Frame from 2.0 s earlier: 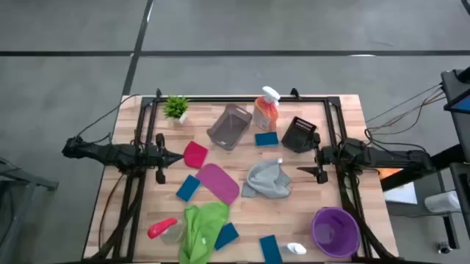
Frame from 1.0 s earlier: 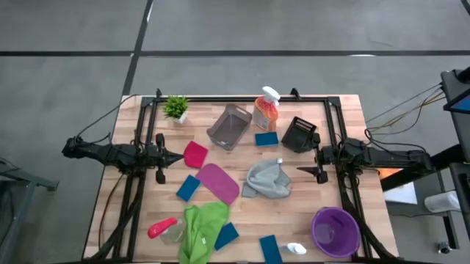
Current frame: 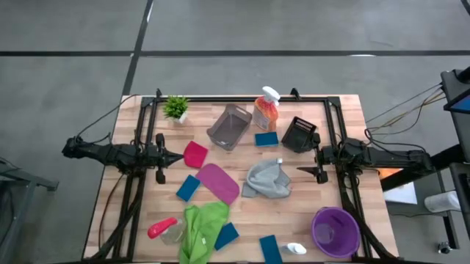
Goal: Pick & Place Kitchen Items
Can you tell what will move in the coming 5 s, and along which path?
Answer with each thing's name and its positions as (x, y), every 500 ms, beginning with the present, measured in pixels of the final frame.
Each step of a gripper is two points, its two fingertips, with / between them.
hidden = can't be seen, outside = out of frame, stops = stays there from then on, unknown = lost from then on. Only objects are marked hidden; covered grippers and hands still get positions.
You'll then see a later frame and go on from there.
robot's left gripper: (184, 157)/(184, 157) (184, 157)/(184, 157) (184, 156)/(184, 156) (184, 156)/(184, 156) (184, 155)/(184, 156) (184, 155)/(184, 156) (184, 155)/(184, 155) (184, 154)/(184, 154) (183, 146)/(184, 158) stops
robot's right gripper: (296, 168)/(294, 153) (296, 168)/(294, 153) (296, 168)/(294, 153) (297, 164)/(295, 149) (296, 155)/(296, 140) (296, 148)/(298, 134) (296, 148)/(298, 135) (292, 157)/(292, 143) (279, 164)/(279, 151) (267, 171)/(266, 166) (266, 184)/(263, 168)

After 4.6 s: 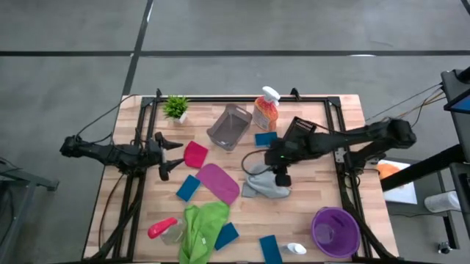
grey cloth: (267, 180) (267, 180) (267, 180) (267, 181) (266, 181) (260, 182) (257, 178) (278, 182) (300, 186) (311, 194) (316, 206)
robot's right gripper: (267, 171)/(266, 165) (265, 185)/(262, 170) (267, 188)/(264, 177) (270, 188)/(269, 181) (269, 187)/(269, 187) (258, 177)/(258, 177) (274, 168)/(273, 168) (294, 182)/(294, 182) (312, 183)/(312, 183) (325, 184)/(325, 184) (341, 206)/(341, 205)

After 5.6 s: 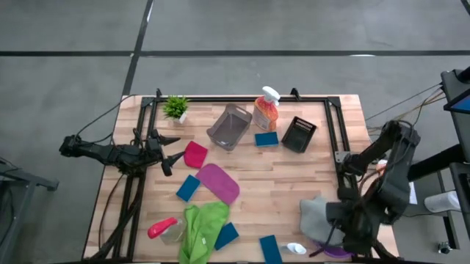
robot's right gripper: (339, 229)/(339, 229) (339, 234)/(339, 234) (339, 228)/(339, 227) (340, 238)/(342, 224) (333, 231)/(337, 215) (313, 206)/(316, 190) (304, 213)/(307, 198) (305, 214)/(307, 200) (306, 214)/(308, 202) (307, 209)/(307, 207) (300, 206)/(300, 206)

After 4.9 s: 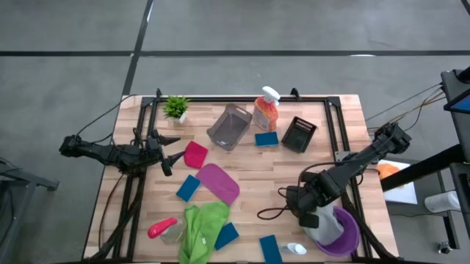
grey cloth: (320, 221) (316, 219) (316, 214) (322, 214) (326, 221) (330, 227) stops
robot's right gripper: (303, 206)/(303, 205) (303, 209)/(303, 209) (318, 205)/(318, 205) (336, 212)/(336, 212) (349, 230)/(349, 230) (341, 229)/(341, 229) (331, 229)/(331, 229) (328, 231)/(330, 222) (321, 230)/(323, 215) (304, 210)/(307, 193) (297, 194)/(304, 179)

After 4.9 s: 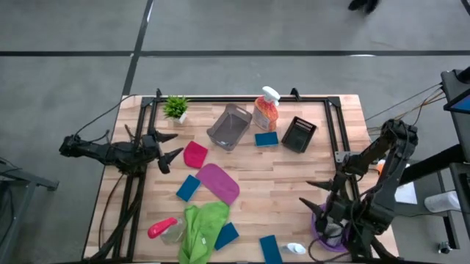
robot's left gripper: (178, 134)/(183, 148) (177, 133)/(182, 147) (178, 135)/(182, 149) (186, 141)/(190, 155) (195, 140)/(199, 157) (207, 147)/(210, 165) (190, 160)/(191, 178) (171, 185)/(165, 205) (165, 203)/(161, 221) (163, 206)/(160, 224) (167, 216)/(167, 230)
robot's right gripper: (298, 196)/(305, 181) (286, 209)/(285, 194) (269, 221)/(262, 205) (270, 207)/(264, 192) (269, 209)/(263, 194) stops

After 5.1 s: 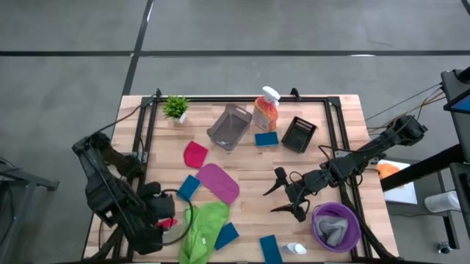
clear spray bottle with pink nozzle: (169, 230) (169, 230) (169, 230) (170, 228) (175, 220) (189, 198) (200, 165) (209, 127) (213, 126) (217, 125) (219, 124)
robot's left gripper: (167, 214)/(167, 229) (168, 211)/(170, 229) (166, 212)/(168, 228) (165, 217)/(166, 222) (164, 214)/(164, 219) (177, 191)/(177, 196) (192, 157)/(191, 162) (199, 123)/(198, 127) (209, 118)/(208, 122) (215, 125)/(213, 129) (216, 128)/(214, 131)

